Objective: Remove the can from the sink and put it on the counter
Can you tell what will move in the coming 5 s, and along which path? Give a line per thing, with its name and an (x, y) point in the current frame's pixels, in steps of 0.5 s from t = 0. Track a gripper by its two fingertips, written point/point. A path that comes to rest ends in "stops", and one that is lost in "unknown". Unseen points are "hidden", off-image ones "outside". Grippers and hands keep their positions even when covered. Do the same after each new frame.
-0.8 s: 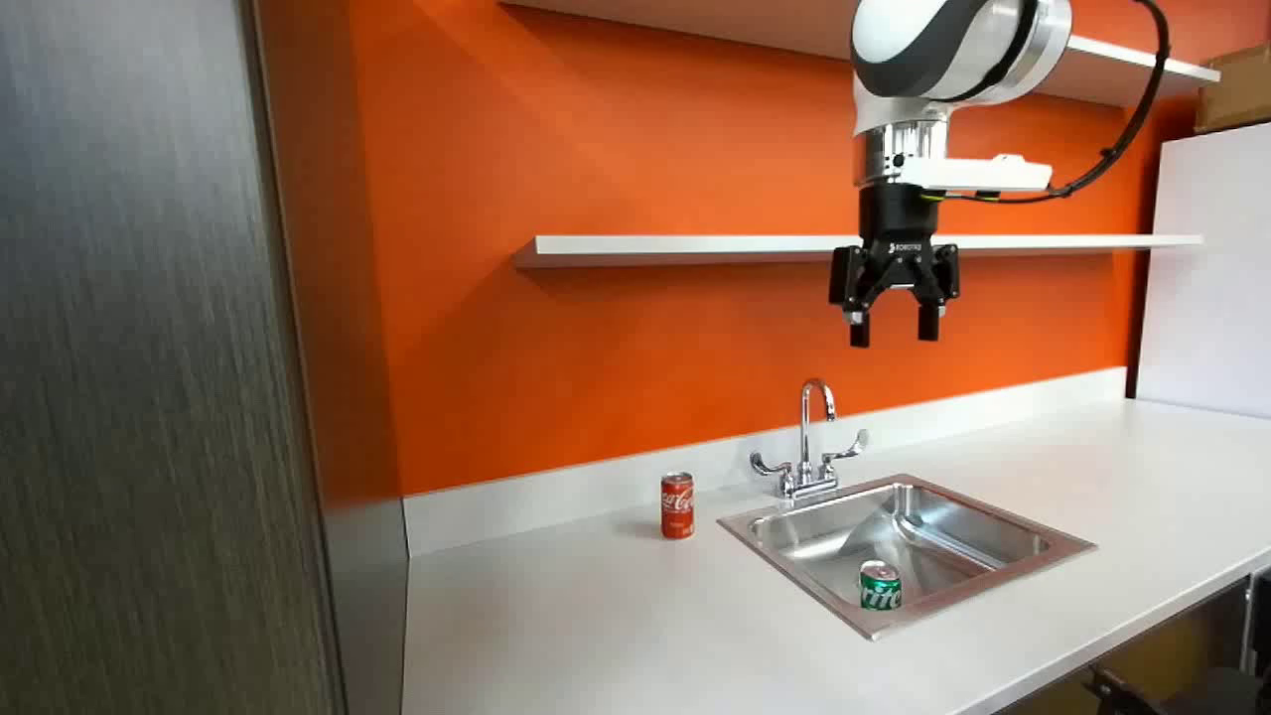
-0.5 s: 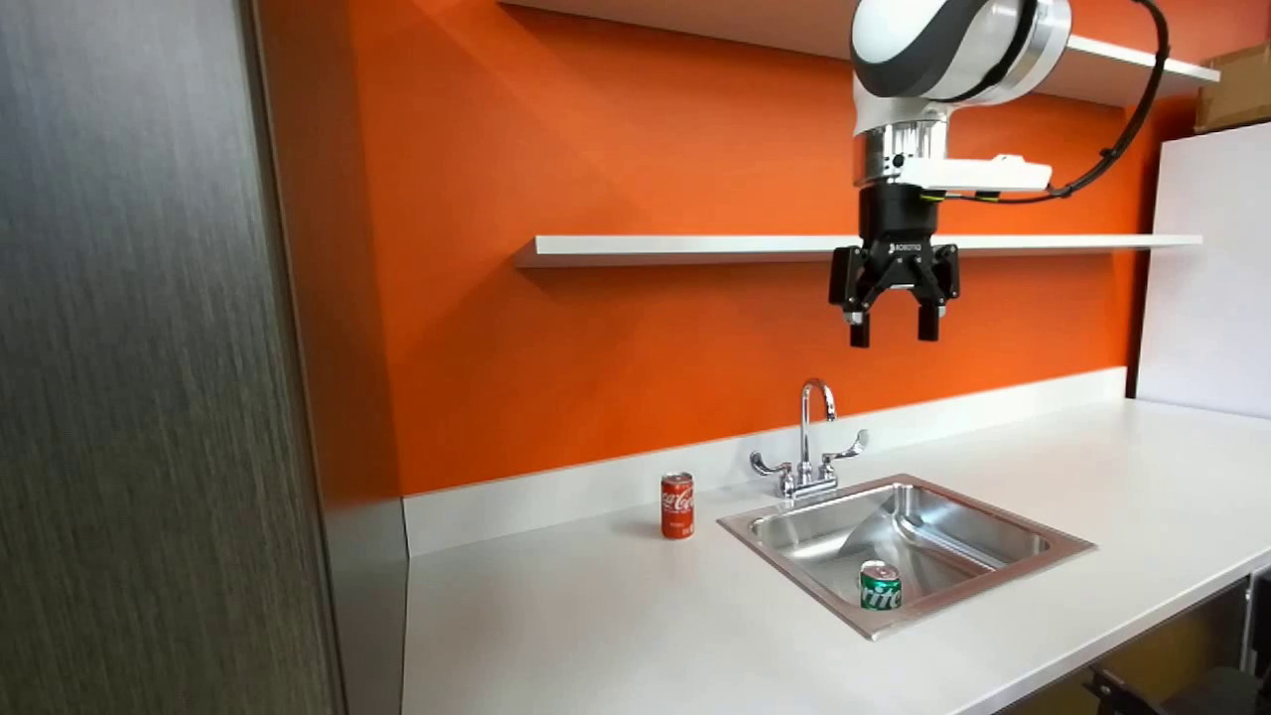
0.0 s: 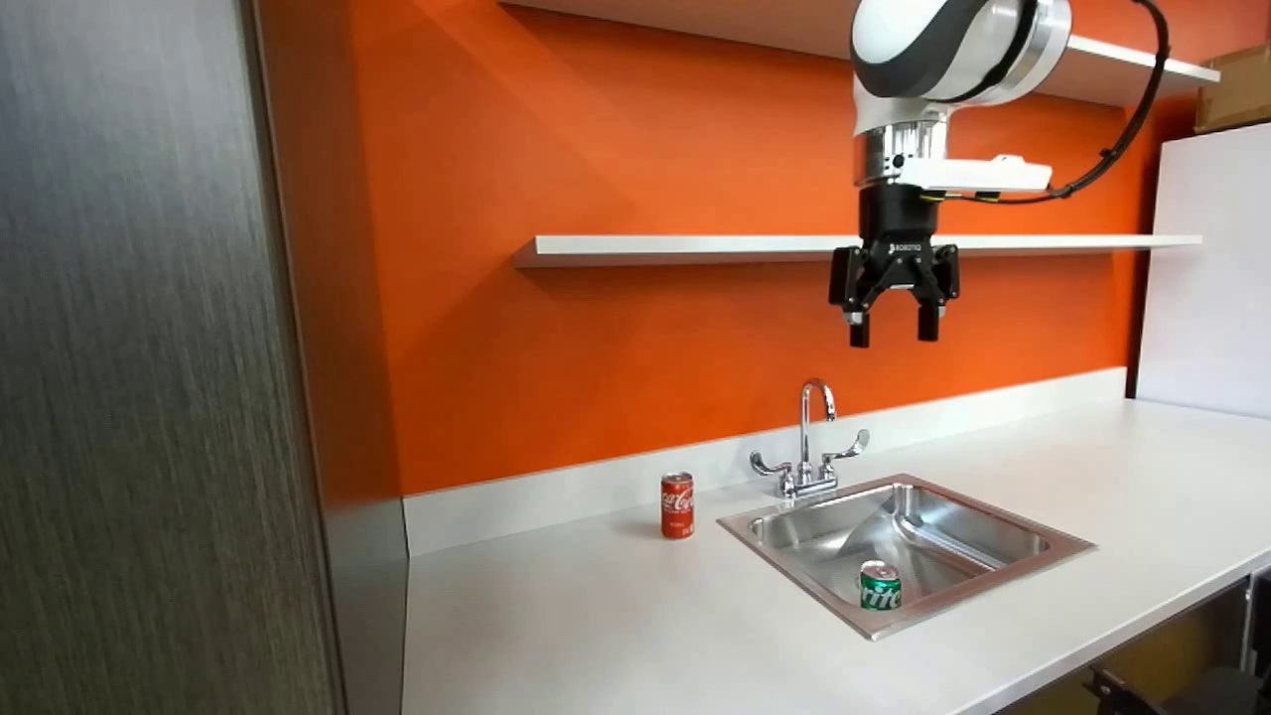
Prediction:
gripper: (923, 340)/(864, 347) (923, 352)/(865, 359) (942, 401)/(884, 406) (943, 453)/(886, 460) (954, 499)/(898, 509) (951, 523)/(898, 534) (939, 539)/(888, 553) (921, 553)/(872, 568) (906, 560)/(859, 576) (903, 569)/(857, 586) (904, 577)/(858, 594)

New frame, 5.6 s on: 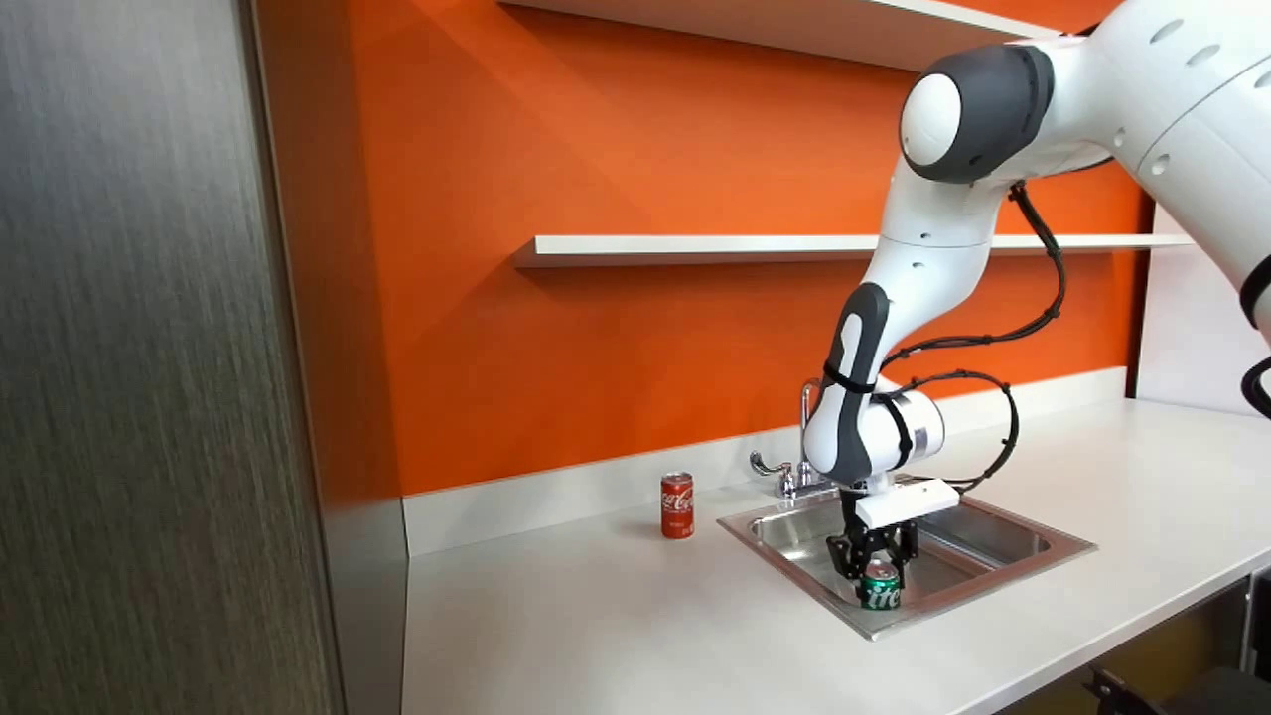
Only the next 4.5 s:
green Sprite can: (880, 600) (870, 578) (859, 557) (842, 548) (824, 541) (804, 537) (776, 570) (775, 584) stops
gripper: (896, 586)/(865, 598) (890, 580)/(859, 592) (876, 550)/(846, 561) (864, 515)/(833, 526) (861, 496)/(830, 507) (821, 520)/(791, 534) (789, 548)/(761, 566) (788, 560)/(762, 582) (790, 546)/(752, 576) (781, 502)/(740, 529)

